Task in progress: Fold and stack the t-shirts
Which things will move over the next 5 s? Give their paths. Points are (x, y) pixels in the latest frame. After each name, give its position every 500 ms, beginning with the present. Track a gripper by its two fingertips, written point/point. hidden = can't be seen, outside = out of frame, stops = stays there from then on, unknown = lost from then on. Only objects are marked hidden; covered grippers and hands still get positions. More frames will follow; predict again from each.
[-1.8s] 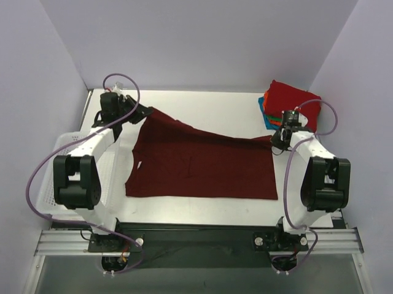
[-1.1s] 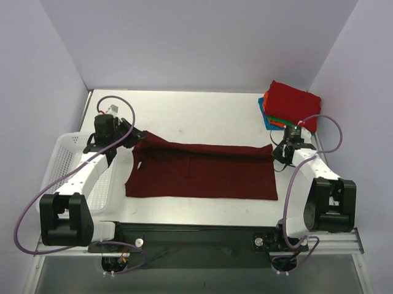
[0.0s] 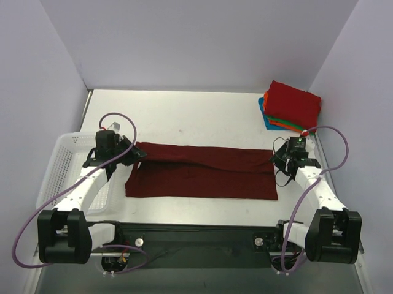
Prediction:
robot's left gripper: (145, 154)/(145, 154) (145, 156)/(145, 156) (146, 152)/(146, 152) (145, 111)/(145, 111) (146, 130)/(146, 130) (144, 142)/(144, 142) (143, 153)/(143, 153) (143, 160)/(143, 160) (144, 163)/(144, 163) (141, 162)/(145, 158) (152, 165)/(158, 162)
robot's right gripper: (273, 160)/(280, 166) (269, 169)/(275, 175) (271, 164)/(273, 166) (273, 130)/(274, 132) (270, 148)/(272, 149) (272, 160)/(274, 161) (272, 166)/(273, 168) (272, 169)/(274, 170) (272, 171)/(273, 172) (269, 164)/(278, 171) (246, 158)/(254, 164)

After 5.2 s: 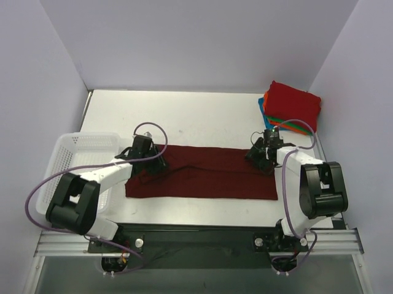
maroon t-shirt: (201, 171) (204, 172) (199, 167) (201, 163) (195, 155) (189, 147) (184, 145) stops
robot's left gripper: (164, 168)/(169, 166) (166, 164)/(170, 161) (187, 124)/(195, 120) (183, 120)/(192, 116) (173, 147)/(178, 145) (171, 128)/(177, 124) (165, 124)/(176, 119) (154, 181)/(164, 177) (153, 193)/(161, 189) (156, 195)/(162, 191) (163, 197)/(163, 197)
robot's right gripper: (246, 158)/(254, 165) (251, 166)/(257, 173) (220, 190)/(227, 195) (234, 167)/(244, 171) (233, 183)/(244, 185) (220, 194)/(231, 195) (216, 182)/(227, 184) (216, 191)/(225, 192) (214, 191)/(221, 193) (212, 189)/(218, 191) (215, 190)/(217, 191)

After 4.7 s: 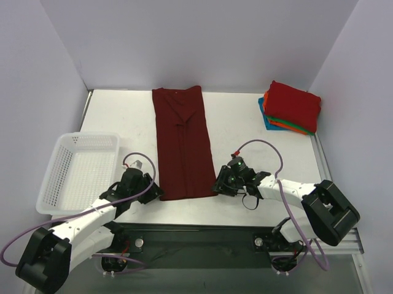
maroon t-shirt: (184, 145) (184, 146) (186, 153) (187, 158) (186, 149) (186, 141) (185, 138) (185, 136) (185, 133) stops
robot's left gripper: (159, 195)/(163, 193) (165, 199)/(165, 199) (167, 213)/(167, 213) (168, 212)/(168, 212) (170, 184)/(170, 184) (168, 155)/(168, 155) (165, 147)/(165, 147) (163, 143)/(163, 143) (163, 136)/(163, 136) (159, 137)/(164, 132) (165, 132)/(169, 128)
robot's right gripper: (212, 188)/(218, 191) (215, 191)/(217, 191) (220, 210)/(222, 211) (217, 204)/(219, 204) (213, 179)/(215, 179) (208, 149)/(210, 150) (209, 141)/(211, 142) (209, 135)/(211, 136) (209, 128)/(211, 129) (206, 123)/(209, 125) (207, 126)/(218, 130)

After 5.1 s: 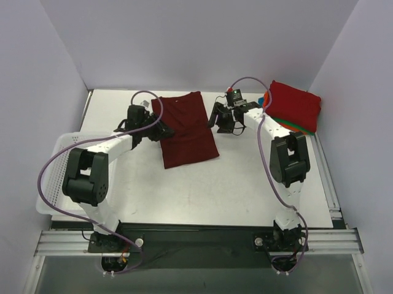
maroon t-shirt: (185, 130) (185, 130) (187, 143) (192, 167) (196, 176) stops
robot's left gripper: (169, 134)/(172, 131) (178, 157)/(178, 157) (182, 170)/(182, 170) (186, 200)/(186, 200) (174, 190)/(175, 189) (165, 186)/(172, 185) (165, 184)/(171, 183) (169, 181)/(172, 181) (171, 180)/(171, 180) (169, 176)/(169, 176) (165, 178)/(165, 178)
robot's right gripper: (207, 128)/(217, 132) (204, 150)/(214, 153) (210, 160)/(218, 163) (214, 192)/(222, 195) (224, 181)/(236, 183) (223, 169)/(231, 170) (218, 167)/(225, 167) (216, 167)/(223, 167) (218, 166)/(221, 166) (221, 161)/(223, 162) (222, 162)/(224, 162)

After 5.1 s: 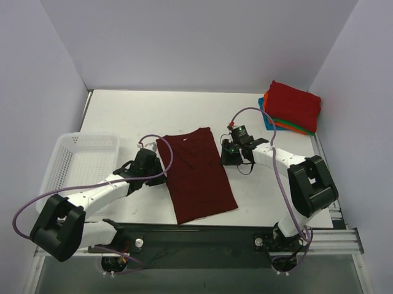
robot's left gripper: (163, 179)/(166, 178) (161, 170)/(170, 168) (161, 170)/(169, 168) (161, 171)/(169, 169) (161, 171)/(169, 169) (162, 172)/(170, 170) stops
robot's right gripper: (220, 163)/(225, 163) (205, 142)/(214, 142) (196, 153)/(204, 152) (196, 153)/(202, 152) (183, 136)/(189, 136) (179, 146)/(184, 145) (177, 149)/(181, 148) (181, 145)/(183, 145) (185, 141)/(187, 140) (187, 141)/(196, 139) (190, 150)/(194, 149)

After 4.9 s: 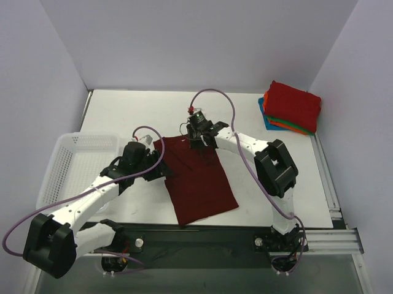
maroon t-shirt: (195, 177) (196, 176) (204, 169) (205, 168) stops
robot's left gripper: (165, 174)/(172, 171) (164, 179)/(172, 176) (166, 180)/(174, 176) (172, 175)/(178, 173) (189, 167)/(189, 167) (187, 168)/(187, 168) (182, 163)/(185, 161) (172, 174)/(179, 171) (171, 201)/(178, 200) (168, 206)/(177, 203) (174, 206)/(180, 204)
robot's right gripper: (190, 146)/(194, 145) (193, 152)/(196, 152) (205, 146)/(210, 147) (209, 135)/(214, 137) (212, 160)/(215, 161) (225, 161)/(227, 163) (234, 161)/(236, 163) (234, 174)/(238, 177) (232, 202)/(236, 205) (234, 206)/(239, 210) (231, 208)/(236, 212)

